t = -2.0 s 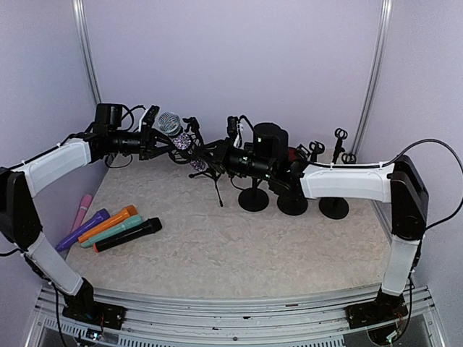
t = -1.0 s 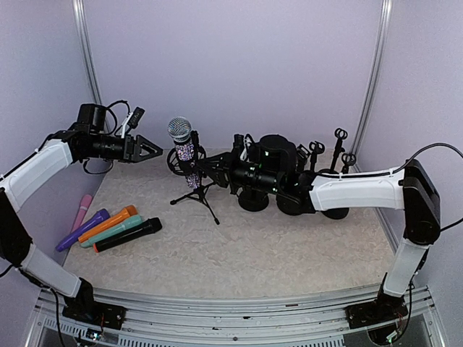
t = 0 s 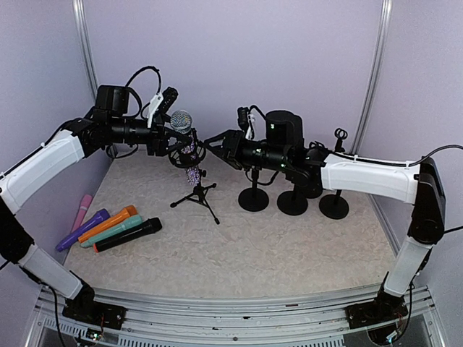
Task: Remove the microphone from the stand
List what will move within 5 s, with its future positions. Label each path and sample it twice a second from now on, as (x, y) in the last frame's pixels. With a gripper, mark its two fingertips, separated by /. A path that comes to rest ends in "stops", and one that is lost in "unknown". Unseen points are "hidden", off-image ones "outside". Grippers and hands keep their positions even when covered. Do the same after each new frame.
glittery microphone with silver head: (187, 145) (186, 144) (186, 142) (185, 138) (191, 149) (184, 124) (158, 131) (122, 176) (123, 187) (128, 194) (133, 192)
black tripod stand with shock mount: (193, 171) (191, 172) (190, 171) (193, 170) (195, 181) (197, 183) (198, 183) (198, 183) (196, 183) stops
robot's left gripper: (186, 130)/(191, 141) (188, 124)/(192, 132) (185, 118)/(189, 126) (184, 113)/(187, 121) (196, 133)/(198, 144) (193, 98)/(194, 112) (136, 68)/(141, 79) (126, 160)/(132, 171) (135, 179)/(139, 189) (141, 185)/(144, 196) (139, 185)/(144, 202)
robot's right gripper: (205, 144)/(212, 150) (201, 151)/(206, 154) (201, 149)/(203, 151) (205, 144)/(207, 145) (211, 163)/(212, 164) (215, 163)/(217, 164) (217, 163)/(219, 164) (217, 163)/(219, 163) (217, 162)/(222, 164) (226, 157)/(238, 159) (227, 198)/(236, 199)

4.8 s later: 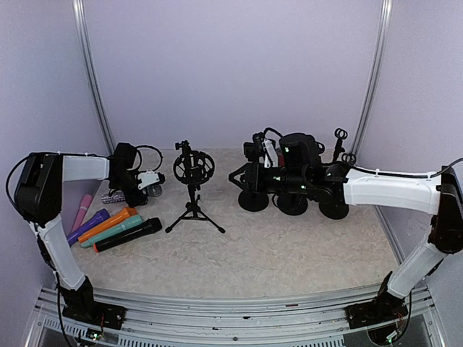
glittery microphone with silver head: (133, 194) (133, 187) (133, 181) stops
black tripod stand with shock mount: (193, 184) (193, 184) (185, 189) (182, 192) stops
robot's left gripper: (140, 187)/(145, 204) (135, 187)/(141, 203) (143, 176)/(149, 192) (140, 173)/(146, 190) (136, 178)/(141, 195) (139, 179)/(143, 197) (140, 167)/(142, 186) (141, 153)/(140, 176) (144, 164)/(144, 186) stops
robot's right gripper: (230, 178)/(240, 179) (228, 225)/(236, 224) (217, 235)/(223, 234) (209, 222)/(221, 221) (195, 196)/(202, 194) (187, 193)/(193, 192) (189, 194)/(190, 194) (193, 194)/(196, 193) (193, 204)/(205, 201) (189, 199)/(197, 198) (193, 201)/(195, 201)

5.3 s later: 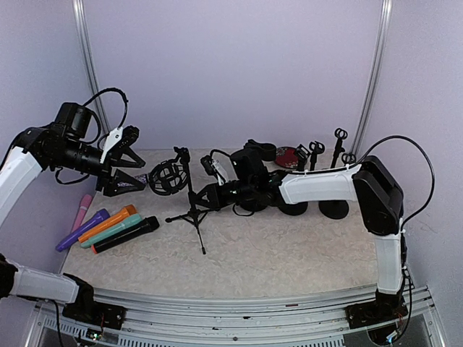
black tripod stand with shock mount: (182, 194) (183, 193) (183, 193) (183, 193) (182, 193) (184, 193) (185, 194) (187, 206) stops
robot's left gripper: (144, 165)/(144, 187) (146, 166)/(145, 188) (145, 166)/(145, 188) (143, 165)/(143, 187) (141, 166)/(141, 188) (142, 169)/(142, 191) (142, 170)/(142, 191) (142, 170)/(142, 191) (139, 170)/(140, 191) (116, 181)/(126, 201) (110, 198)/(128, 211)
robot's right gripper: (195, 200)/(198, 199) (196, 200)/(200, 197) (201, 189)/(212, 187) (196, 198)/(203, 199) (195, 196)/(198, 197) (196, 197)/(199, 196) (196, 200)/(207, 192) (199, 190)/(209, 189) (197, 197)/(200, 198) (198, 197)/(211, 192) (251, 205)/(278, 194)

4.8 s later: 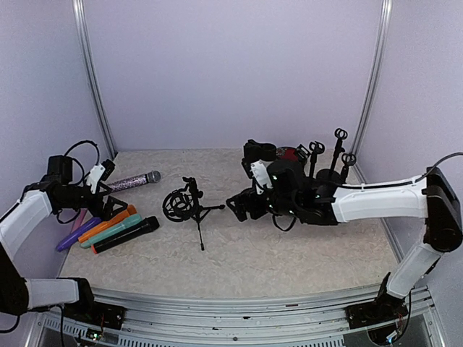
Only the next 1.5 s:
robot's left gripper: (111, 191)/(126, 205) (112, 201)/(133, 209) (111, 186)/(134, 192) (107, 183)/(130, 187)
robot's right gripper: (227, 202)/(252, 190) (315, 206)/(345, 201) (359, 193)/(387, 198) (348, 195)/(374, 194)

